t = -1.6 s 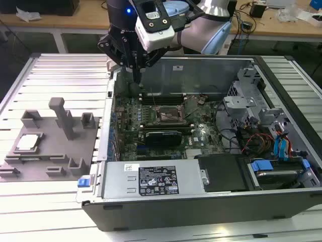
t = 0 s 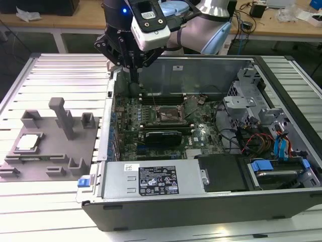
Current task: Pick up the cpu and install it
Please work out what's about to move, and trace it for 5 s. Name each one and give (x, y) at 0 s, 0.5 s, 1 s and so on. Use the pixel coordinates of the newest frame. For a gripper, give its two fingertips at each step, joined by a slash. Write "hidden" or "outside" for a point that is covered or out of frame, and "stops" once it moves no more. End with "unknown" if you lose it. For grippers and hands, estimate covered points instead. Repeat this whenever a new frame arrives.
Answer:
gripper: (135, 81)/(135, 81) (133, 81)/(133, 81) (129, 81)/(129, 81) (125, 81)/(125, 81) (123, 81)/(123, 81) (120, 81)/(120, 81) (116, 81)/(115, 81) (112, 81)/(111, 81) (108, 82)/(108, 81) (105, 82)/(104, 81) (101, 82)/(101, 82)

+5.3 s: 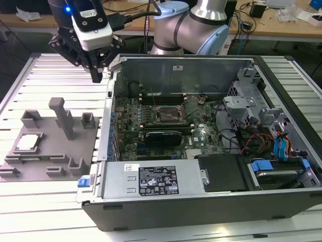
gripper: (99, 82)/(98, 82) (95, 82)/(95, 82) (90, 82)/(89, 82) (85, 82)/(85, 82) (81, 82)/(81, 82) (76, 82)/(75, 82) (71, 82)/(70, 82) (66, 82)/(66, 82) (62, 82)/(62, 82) (57, 82)/(56, 82) (51, 82)/(51, 82)

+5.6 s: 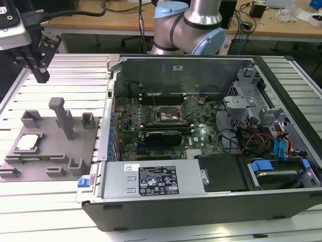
gripper: (45, 82)/(45, 82) (38, 82)/(38, 82) (34, 85)/(34, 85) (33, 89)/(32, 89) (31, 91)/(30, 91) (30, 93)/(30, 93) (27, 96)/(26, 96) (24, 100)/(23, 100) (22, 103)/(21, 103) (22, 106)/(22, 106) (22, 107)/(22, 107)

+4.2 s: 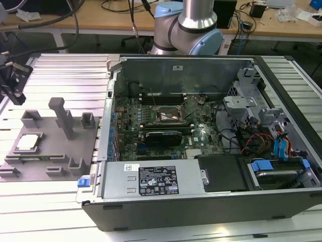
gripper: (22, 104)/(21, 104) (22, 107)/(22, 107) (22, 107)/(22, 107) (22, 107)/(22, 107) (22, 107)/(22, 107) (21, 109)/(21, 109) (20, 115)/(20, 115) (21, 118)/(20, 118) (22, 122)/(21, 122) (22, 125)/(22, 125) (23, 131)/(23, 131)

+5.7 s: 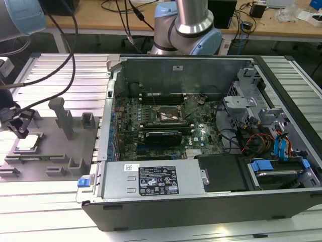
gripper: (25, 137)/(25, 137) (27, 139)/(26, 139) (27, 139)/(26, 139) (30, 139)/(23, 139) (35, 139)/(17, 139) (37, 139)/(15, 138) (37, 139)/(15, 140) (38, 140)/(16, 141) (37, 141)/(16, 142) stops

